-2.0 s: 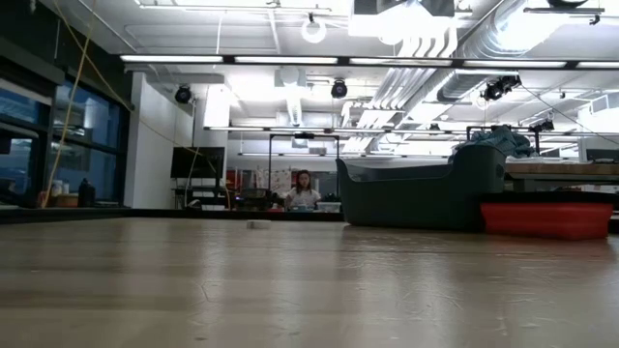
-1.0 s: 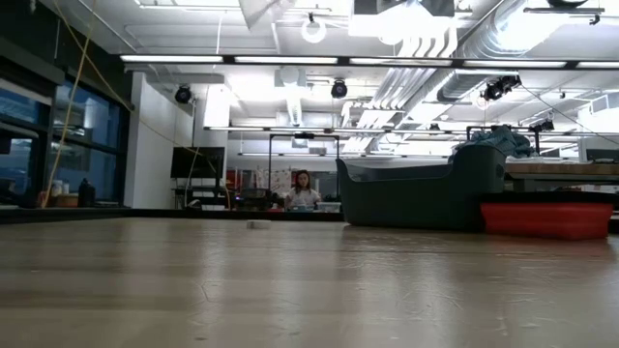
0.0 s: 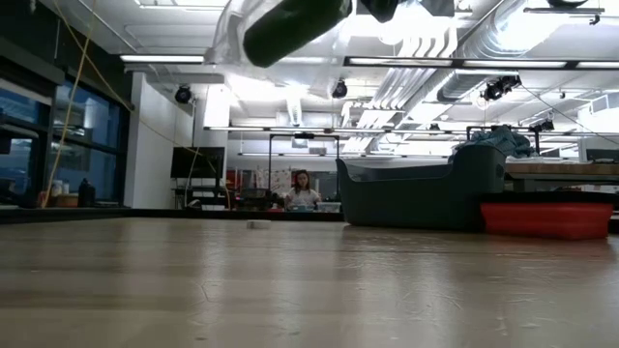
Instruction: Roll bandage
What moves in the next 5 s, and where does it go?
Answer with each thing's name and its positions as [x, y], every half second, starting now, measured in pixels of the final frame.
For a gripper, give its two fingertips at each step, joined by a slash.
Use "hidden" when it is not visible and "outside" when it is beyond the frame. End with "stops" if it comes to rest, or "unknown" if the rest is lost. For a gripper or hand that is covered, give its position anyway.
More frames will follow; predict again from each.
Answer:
clear plastic zip bag: [286, 21] [276, 6] [273, 6] [273, 14] [265, 21] [255, 29] [308, 36] [332, 27] [332, 14] [324, 0] hidden
green cucumber piece: [296, 25] [286, 11] [280, 10] [280, 22] [270, 34] [253, 42] [307, 73] [337, 48] [339, 29] [330, 18] hidden

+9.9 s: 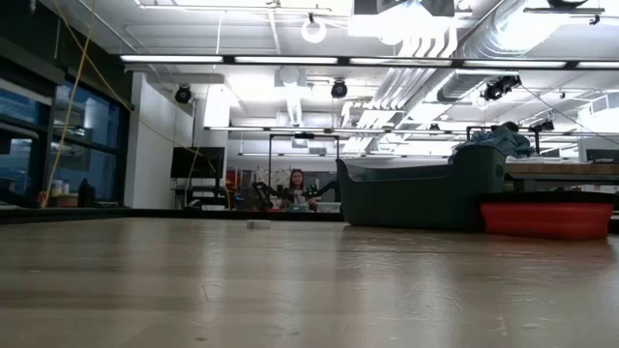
clear plastic zip bag: hidden hidden [291, 7] [329, 21] [342, 25] [340, 23] [312, 9] [289, 0] [274, 0] stops
green cucumber piece: hidden hidden [273, 9] [304, 26] [318, 31] [317, 27] [284, 11] [268, 0] [257, 0] [249, 0] [251, 0]

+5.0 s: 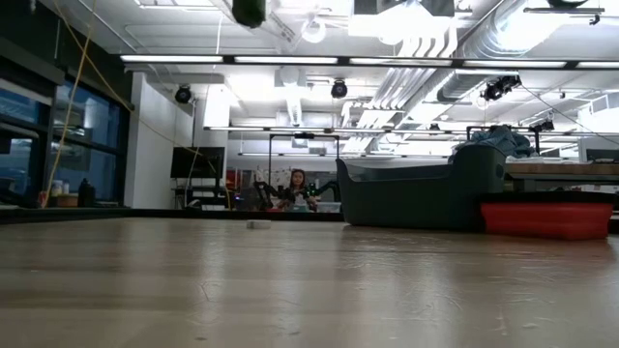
clear plastic zip bag: [269, 0] [267, 0] [247, 0] [314, 75] [382, 150] [450, 224] [450, 224] [440, 224] [427, 224] [414, 223] [417, 223]
green cucumber piece: [251, 0] [248, 0] [225, 0] [302, 79] [378, 158] [455, 237] [455, 237] [450, 235] [443, 234] stops
robot's left gripper: outside outside outside outside outside outside [249, 40]/[249, 40] [307, 176]/[308, 175] [324, 234]/[350, 210] [316, 217]/[342, 198] [319, 241]/[347, 223]
robot's right gripper: outside outside outside outside [353, 16]/[353, 16] [404, 70]/[407, 82] [385, 120]/[401, 142] [420, 97]/[432, 119] [467, 65]/[477, 92] [465, 67]/[474, 92] [454, 72]/[465, 94]

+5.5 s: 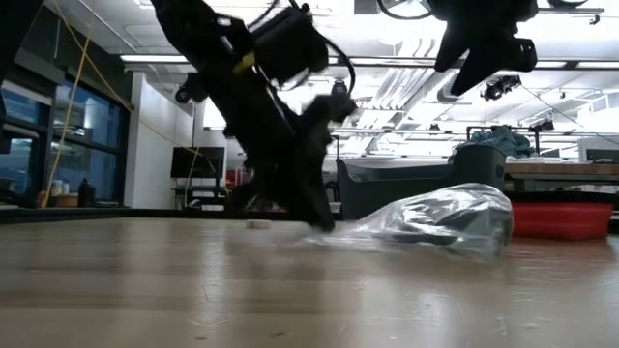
clear plastic zip bag: [421, 222] [418, 211] [414, 200] [411, 189] [421, 188] [423, 188] [417, 186] [409, 185] [396, 180] [392, 176] [392, 176]
dark green plastic basket: [422, 193] [422, 193] [422, 193] [422, 193] [422, 193] [422, 193] [409, 193] [393, 192] [367, 186] [355, 182] [355, 182]
robot's left gripper: [329, 231]/[330, 230] [342, 75]/[342, 75] [387, 51]/[387, 51] [390, 80]/[399, 67] [308, 44]/[317, 28] outside outside outside outside outside outside
robot's right gripper: [438, 74]/[453, 95] [442, 22]/[455, 46] [443, 18]/[456, 42] [446, 21]/[458, 44] [475, 79]/[486, 83] [427, 129]/[427, 129] [435, 168]/[435, 168] [386, 186]/[386, 186] [319, 150]/[319, 150] [432, 118]/[432, 118] [465, 160]/[465, 160]

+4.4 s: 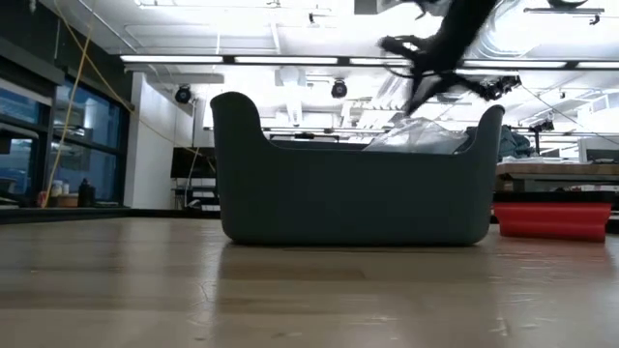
clear plastic zip bag: [392, 176] [392, 176] [392, 176] [372, 175] [361, 175] stops
dark green plastic basket: [355, 182] [355, 182] [355, 182] [333, 180] [320, 180] stops
robot's left gripper: outside outside outside outside outside outside [184, 34]/[184, 34] [175, 43]/[175, 43] [177, 103]/[177, 103] [164, 124]/[164, 124] [169, 121]/[169, 121]
robot's right gripper: [401, 118]/[401, 118] [465, 149]/[465, 149] [472, 161]/[472, 161] [441, 145]/[441, 145] [462, 134]/[462, 134] [482, 137]/[482, 137] [486, 137]/[486, 137] [490, 141]/[490, 141] [485, 159]/[485, 159] [466, 166]/[466, 166] [460, 160]/[460, 160]

